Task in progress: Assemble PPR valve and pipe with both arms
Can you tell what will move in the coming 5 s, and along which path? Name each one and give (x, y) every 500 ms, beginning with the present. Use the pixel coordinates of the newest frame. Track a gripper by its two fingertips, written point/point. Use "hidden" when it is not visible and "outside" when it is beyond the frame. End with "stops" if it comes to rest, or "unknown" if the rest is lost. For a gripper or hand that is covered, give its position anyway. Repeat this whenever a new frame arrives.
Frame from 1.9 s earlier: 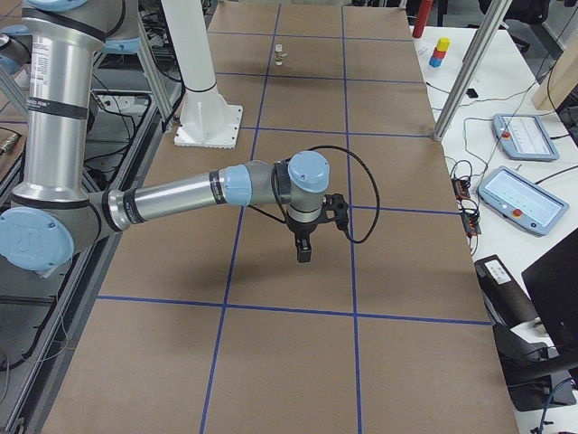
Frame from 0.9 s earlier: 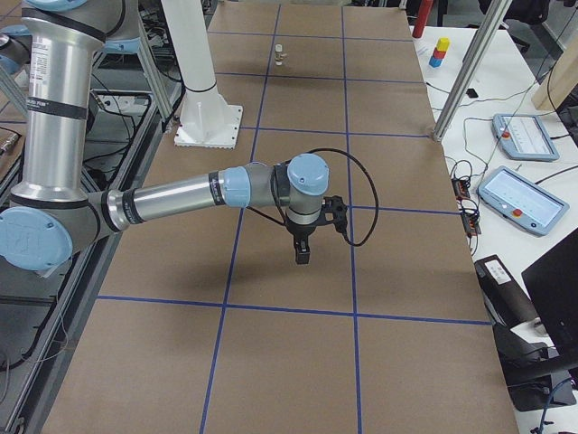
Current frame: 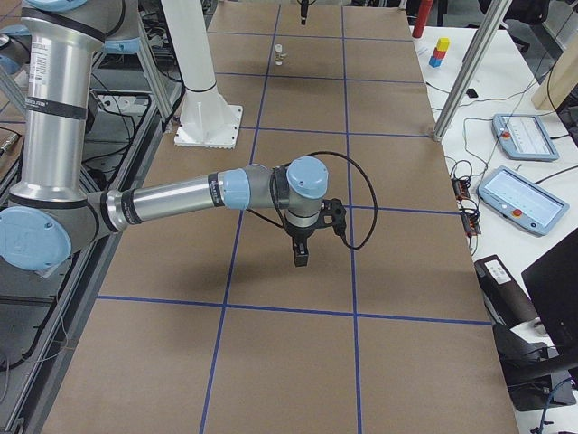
white and brass PPR valve: (280, 55) (280, 55) (280, 55) (280, 55) (280, 55) (282, 57) (285, 61) (302, 75) (317, 91) (329, 111) (338, 125)
robot's left gripper: (304, 22)/(303, 28) (295, 39)/(293, 47) (285, 46)/(282, 54) (281, 46)/(279, 54) (279, 49)/(277, 56) (279, 52)/(277, 56) (284, 57)/(283, 60) (301, 67)/(300, 71) (323, 89)/(322, 94) (339, 113)/(338, 118) (337, 118)/(337, 123)

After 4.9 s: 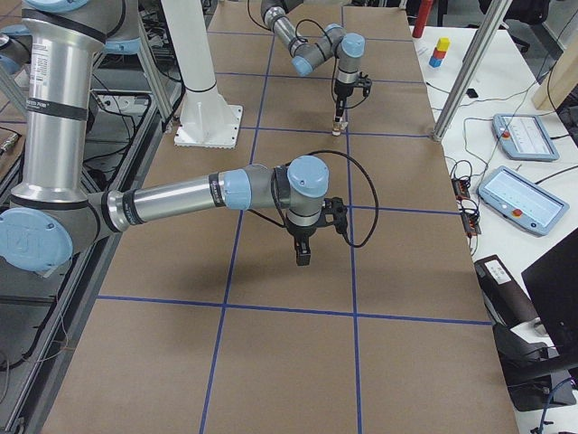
robot's left gripper: (338, 118)/(337, 123) (337, 118)/(336, 123) (337, 118)/(336, 123) (337, 109)/(336, 121) (326, 84)/(324, 95) (320, 61)/(318, 70) (321, 55)/(319, 65) stops
robot's right gripper: (296, 231)/(301, 260) (296, 231)/(301, 260) (296, 230)/(300, 259) (296, 231)/(300, 260) (296, 227)/(303, 254) (303, 210)/(304, 237) (292, 189)/(289, 211) (270, 178)/(266, 199) (257, 182)/(254, 201) (257, 183)/(253, 201) (257, 190)/(254, 203)

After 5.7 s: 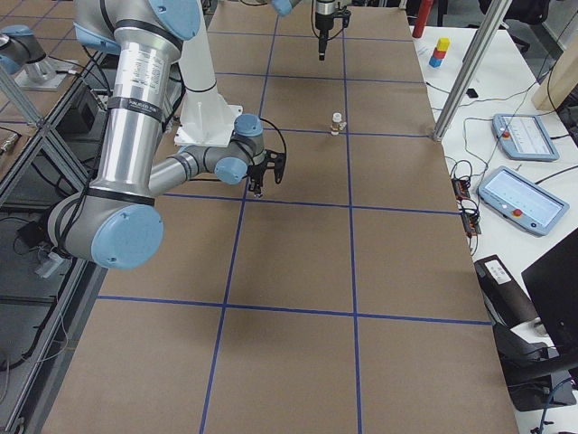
small metal pipe fitting: (258, 193) (298, 153) (315, 137) (330, 123) (345, 109) (341, 109) stops
robot's left gripper: (323, 53)/(321, 63) (326, 47)/(323, 57) (329, 40)/(324, 50) stops
robot's right gripper: (261, 187)/(259, 192) (300, 149)/(298, 154) (331, 114)/(329, 118) (346, 104)/(344, 107) (347, 103)/(346, 107) (343, 105)/(341, 108) stops

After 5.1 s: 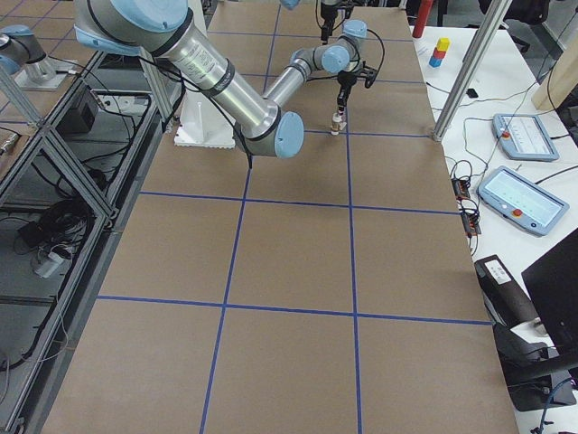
robot's left gripper: (329, 39)/(324, 50) (329, 39)/(324, 50) (329, 39)/(324, 50) (328, 40)/(324, 50) (328, 40)/(324, 50) (328, 40)/(324, 50) (329, 39)/(324, 48) (331, 30)/(326, 40) (331, 17)/(324, 25) (336, 7)/(328, 15) outside/(330, 3)
robot's right gripper: (342, 107)/(341, 111) (342, 107)/(341, 111) (342, 108)/(340, 111) (341, 108)/(339, 112) (341, 109)/(339, 113) (343, 104)/(338, 114) (343, 102)/(338, 114) (334, 119)/(329, 136) (323, 163)/(322, 183) (319, 210)/(323, 235) (316, 234)/(320, 261)

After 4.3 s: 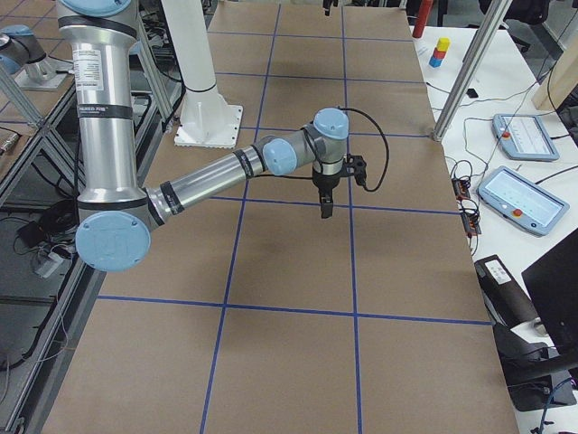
robot's left gripper: (334, 10)/(326, 19) outside/(331, 7) outside/(325, 2) outside/(322, 2) outside/(322, 2) outside/(320, 2) outside outside outside stops
robot's right gripper: (321, 194)/(324, 217) (316, 230)/(320, 257) stops

